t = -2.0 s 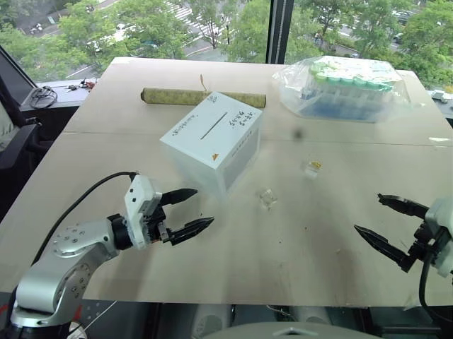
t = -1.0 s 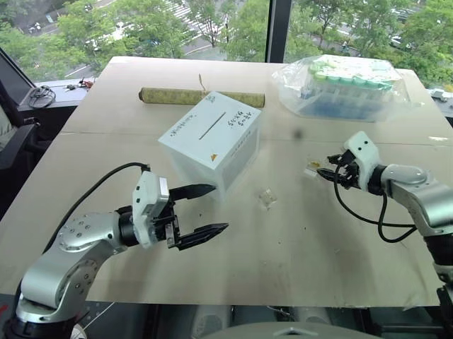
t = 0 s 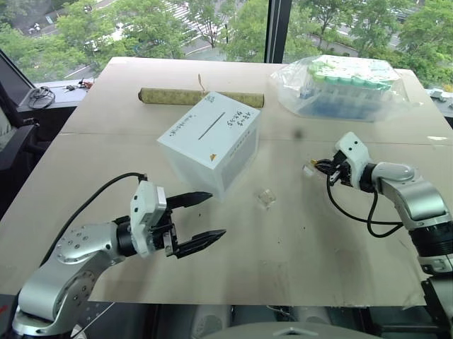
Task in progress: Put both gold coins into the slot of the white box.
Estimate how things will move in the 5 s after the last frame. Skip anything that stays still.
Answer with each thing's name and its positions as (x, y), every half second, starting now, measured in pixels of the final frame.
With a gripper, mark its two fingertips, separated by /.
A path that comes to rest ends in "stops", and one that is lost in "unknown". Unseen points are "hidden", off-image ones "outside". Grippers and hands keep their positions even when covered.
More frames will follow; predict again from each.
gold coin: (315, 164) (311, 153) (285, 159) (270, 162) (270, 160) (256, 133) (211, 107) (212, 120) (210, 121) hidden hidden
left gripper: (213, 195)/(226, 231) (227, 160)/(238, 197) (254, 146)/(259, 169) (266, 154)/(269, 167) (267, 157)/(270, 164) (251, 133)/(256, 138) (210, 109)/(212, 111) (211, 121)/(213, 123) (209, 123)/(211, 126) (204, 113)/(215, 121) (192, 171)/(197, 186)
right gripper: (316, 162)/(314, 165) (313, 151)/(311, 156) (288, 157)/(285, 164) (273, 159)/(270, 166) (273, 157)/(270, 165) (289, 137)/(280, 178) (350, 136)/(331, 175) (353, 133)/(335, 176) (356, 129)/(337, 175) (352, 125)/(333, 172) (287, 179)/(277, 196)

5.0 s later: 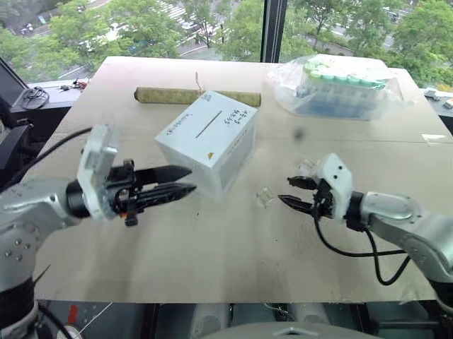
gold coin: (267, 195) (267, 195) (265, 193) (265, 193) (265, 193) (265, 193) (265, 191) (265, 189) (260, 176) (258, 177) (254, 181)
left gripper: (192, 171)/(197, 186) (193, 208)/(197, 227) (200, 201)/(205, 220) (200, 204)/(205, 222) (199, 208)/(204, 227) (198, 211)/(203, 230) (197, 210)/(202, 229) (197, 208)/(202, 227) (217, 194)/(220, 201) (237, 182)/(239, 193) (245, 175)/(248, 193)
right gripper: (287, 179)/(277, 196) (274, 181)/(263, 197) (265, 187)/(264, 191) (264, 186)/(255, 201) (264, 185)/(257, 199) (263, 183)/(254, 196) (262, 184)/(256, 193) (263, 186)/(261, 189) (260, 170)/(259, 176) (258, 170)/(259, 177) (253, 174)/(255, 182)

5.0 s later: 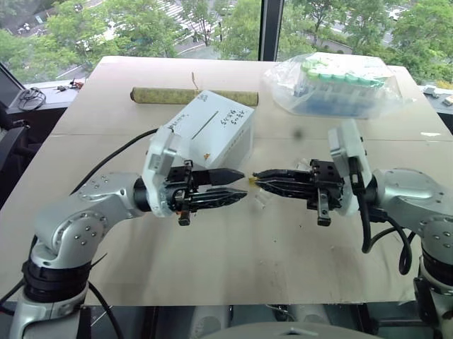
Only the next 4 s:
gold coin: (254, 181) (248, 182) (248, 181) (239, 170) (224, 145) (208, 119) (206, 118) (208, 120) (211, 124)
left gripper: (245, 175)/(248, 193) (248, 174)/(252, 191) (250, 179)/(253, 186) (238, 169)/(241, 174) (223, 145)/(226, 149) (208, 121)/(210, 123) (206, 120)/(208, 123) (208, 123)/(210, 126) (211, 124)/(214, 126)
right gripper: (253, 174)/(255, 182) (248, 174)/(249, 182) (249, 174)/(250, 183) (260, 163)/(255, 202) (302, 145)/(289, 188) (343, 126)/(322, 173) (354, 115)/(331, 163) (342, 112)/(316, 161) (348, 114)/(323, 162)

